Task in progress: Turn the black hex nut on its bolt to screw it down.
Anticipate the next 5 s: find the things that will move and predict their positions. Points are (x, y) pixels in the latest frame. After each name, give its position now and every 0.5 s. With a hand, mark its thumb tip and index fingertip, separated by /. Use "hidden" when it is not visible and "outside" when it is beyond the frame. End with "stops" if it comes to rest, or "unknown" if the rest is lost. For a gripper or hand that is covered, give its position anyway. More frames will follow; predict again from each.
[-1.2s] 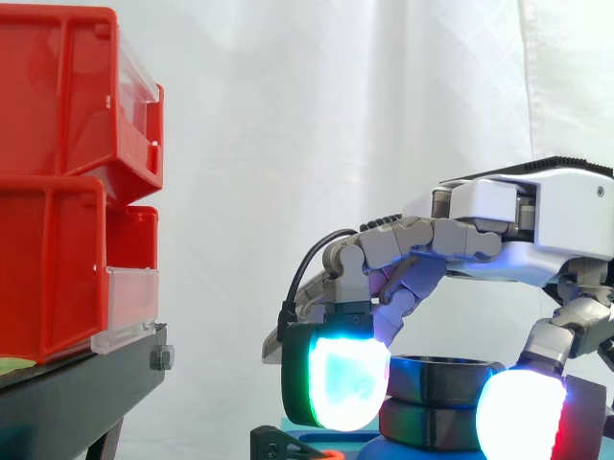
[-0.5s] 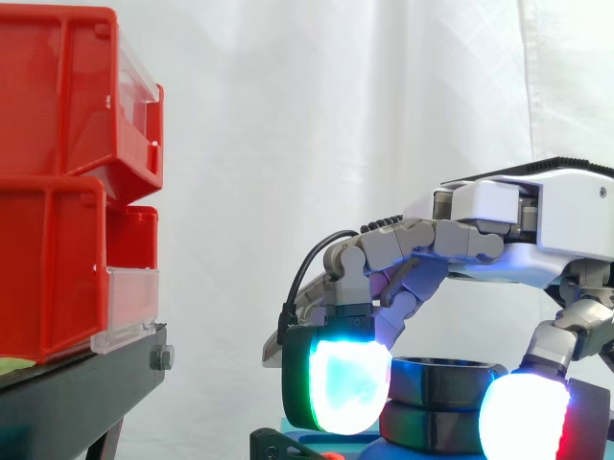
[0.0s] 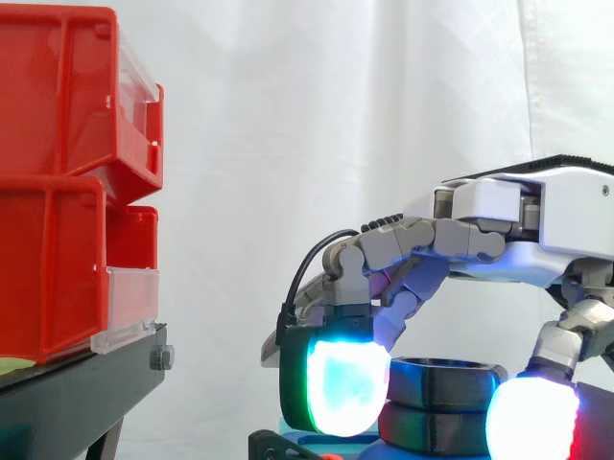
robot hand with glowing fingertips: (522, 453)/(349, 409) (533, 425)/(296, 362) (560, 333)/(316, 301) (612, 273)/(422, 283) (612, 238)/(446, 278) (612, 203)/(471, 274) (612, 153)/(479, 257) (612, 101)/(471, 230) (611, 88)/(472, 222) (600, 95)/(472, 220) (602, 99)/(468, 218)

